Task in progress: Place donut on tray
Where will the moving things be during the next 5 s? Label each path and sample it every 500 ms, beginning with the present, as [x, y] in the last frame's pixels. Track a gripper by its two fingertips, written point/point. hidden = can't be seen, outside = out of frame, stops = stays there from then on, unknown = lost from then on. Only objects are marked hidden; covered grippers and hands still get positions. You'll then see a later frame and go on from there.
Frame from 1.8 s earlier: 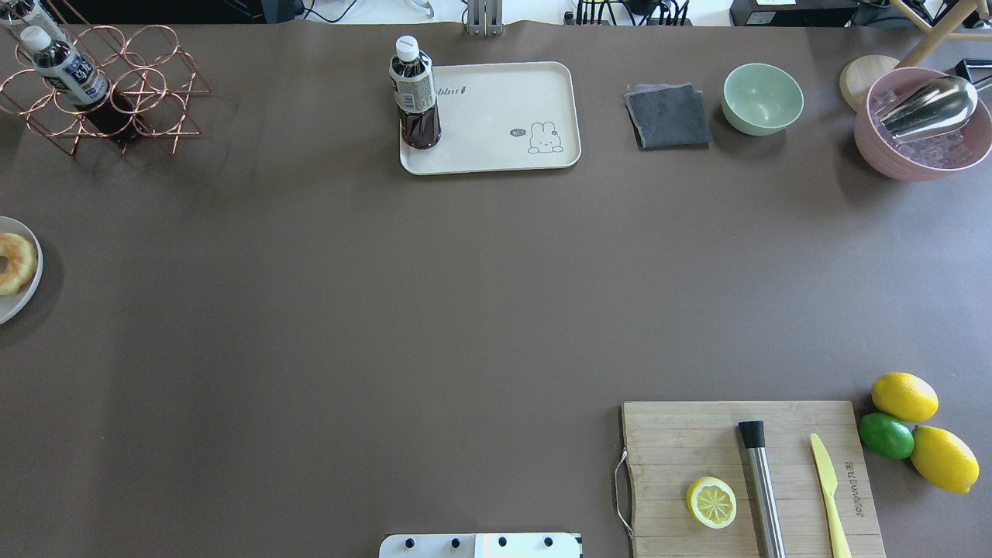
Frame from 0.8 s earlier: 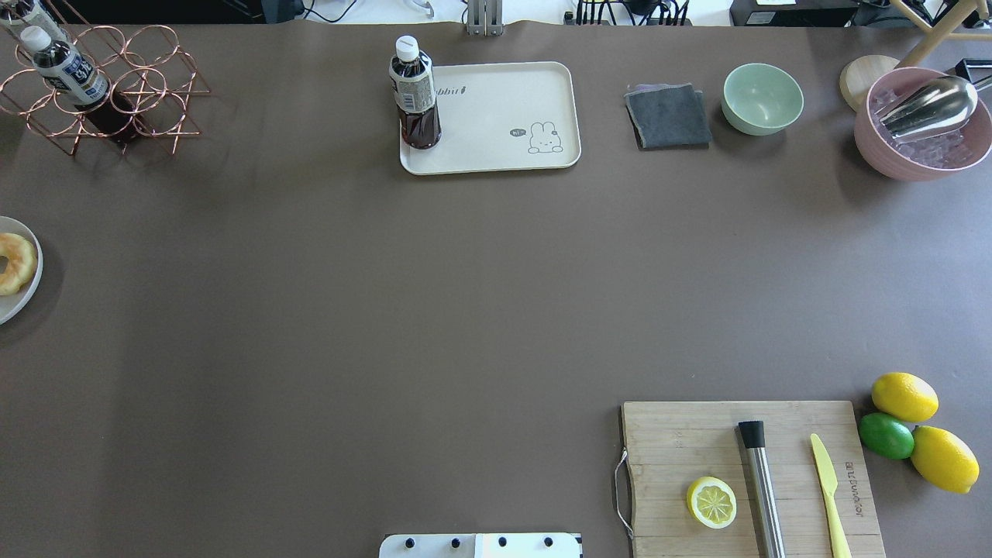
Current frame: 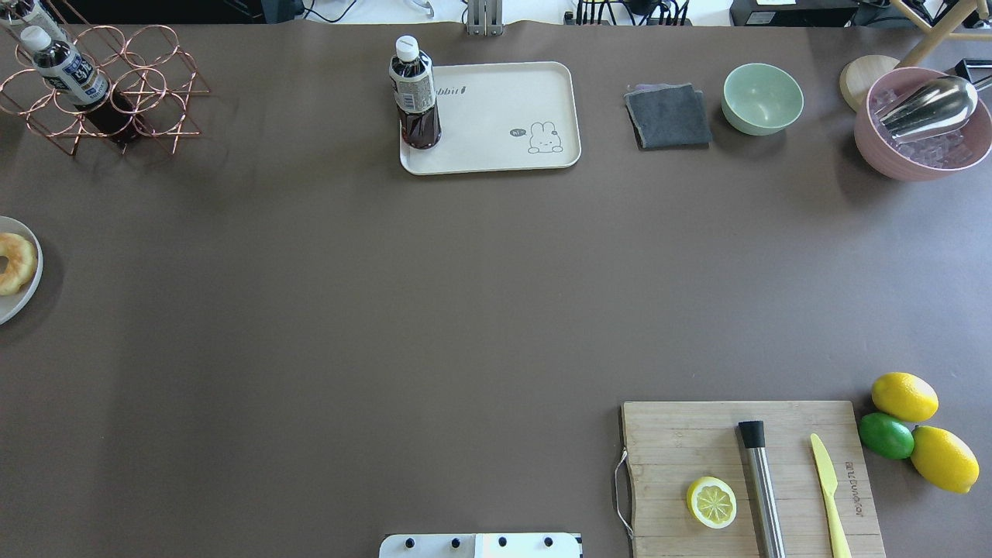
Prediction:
white round plate: [0, 273] [0, 273] [0, 273] [0, 273] [0, 273] [0, 273] [0, 273] [0, 273] [0, 273] [0, 269] [15, 253]
golden donut: [0, 265] [0, 265] [0, 265] [0, 265] [0, 265] [0, 265] [0, 265] [0, 265] [0, 265] [1, 261] [25, 244]

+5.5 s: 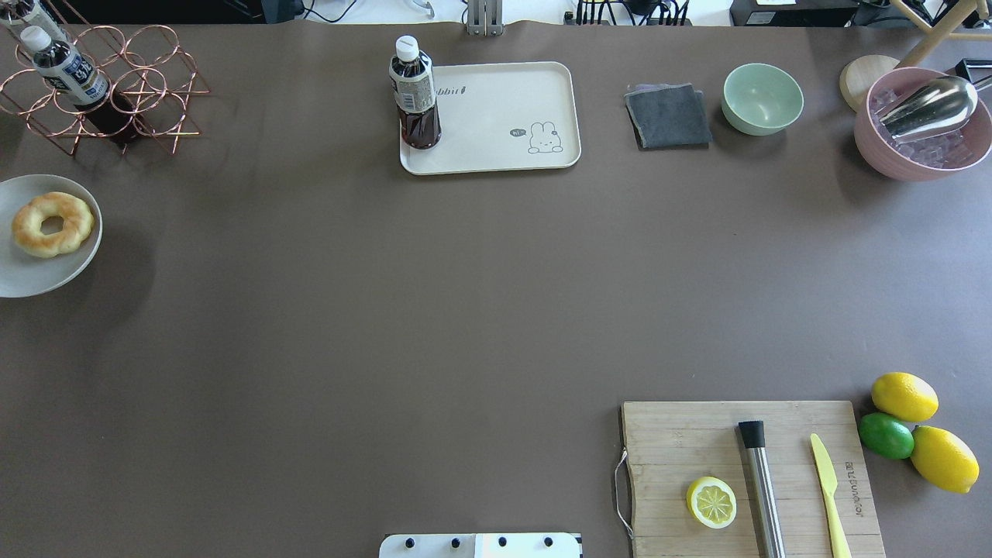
white round plate: [33, 236] [86, 212] [218, 227] [388, 258] [521, 296] [580, 305] [609, 297] stops
golden donut: [53, 225] [105, 197] [231, 210] [390, 237] [517, 274] [575, 284] [604, 276] stops
robot's left gripper: outside outside [133, 236]/[136, 235] [312, 271]/[314, 270] [456, 332]/[459, 331] [539, 337]/[541, 336] [557, 329]/[559, 328] stops
robot's right gripper: outside outside [873, 205]/[926, 220] [729, 213]/[780, 236] [675, 221]/[725, 248] [659, 248]/[711, 272] [670, 290]/[720, 309] [678, 303]/[718, 319] [684, 309]/[697, 315] stops

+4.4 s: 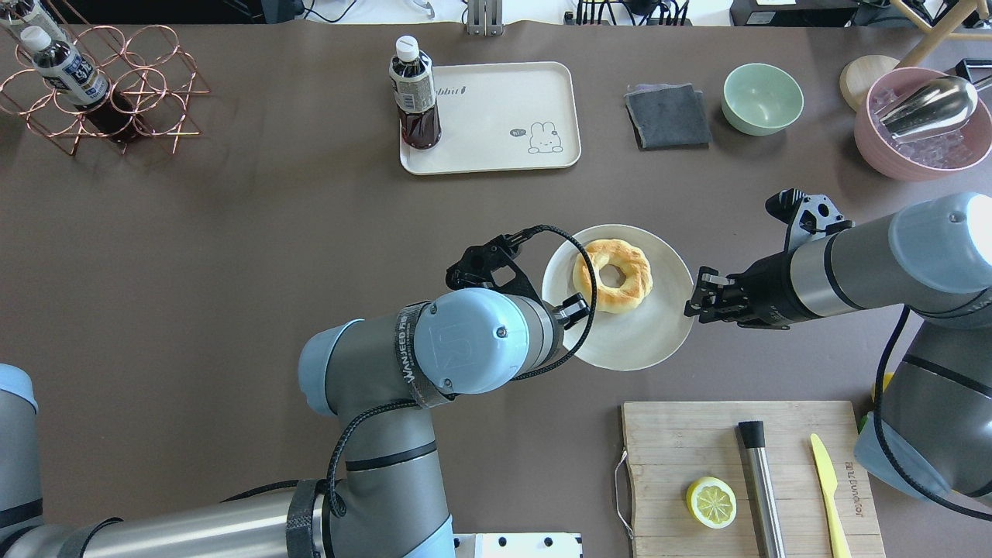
white round plate: [618, 298] [617, 298] [616, 298] [615, 299] [612, 291] [609, 284] [595, 226] [555, 148] [521, 92] [511, 83] [510, 88]
golden donut: [612, 274] [611, 276] [610, 276] [609, 276] [604, 269] [603, 261] [593, 205] [560, 132] [529, 78] [520, 71] [518, 76]
robot's left gripper: [555, 330]/[558, 329] [555, 330]/[557, 329] [554, 330]/[557, 329] [555, 330]/[557, 329] [530, 339]/[555, 328] [457, 350]/[521, 329] [375, 337]/[437, 322] [336, 338]/[396, 325] [333, 336]/[393, 323] [331, 329]/[390, 315] [331, 327]/[390, 313]
robot's right gripper: [683, 309]/[696, 315] [683, 312]/[693, 316] [680, 312]/[689, 317] [679, 312]/[681, 313] [676, 313]/[678, 313] [674, 310]/[675, 311] [652, 265]/[653, 266] [596, 190]/[597, 191] [554, 137]/[555, 138] [539, 124]/[540, 125] [528, 116]/[549, 138]

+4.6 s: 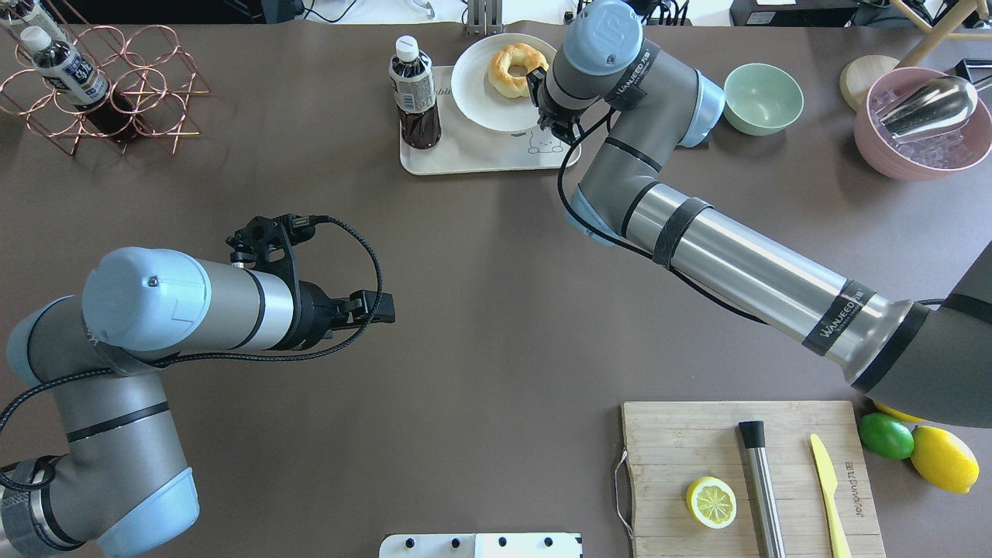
white round plate: [510, 82] [510, 89] [510, 95] stops
golden donut: [519, 70] [518, 76] [517, 83] stops
robot's left gripper: [331, 329]/[390, 315] [331, 327]/[390, 313] [313, 321]/[372, 309] [162, 279]/[223, 281] outside/[16, 249] outside outside outside outside outside outside
robot's right gripper: [539, 124]/[540, 125] [528, 114]/[550, 138] [556, 108]/[595, 146] [668, 130]/[715, 157] [838, 158]/[891, 167] outside outside outside outside outside outside

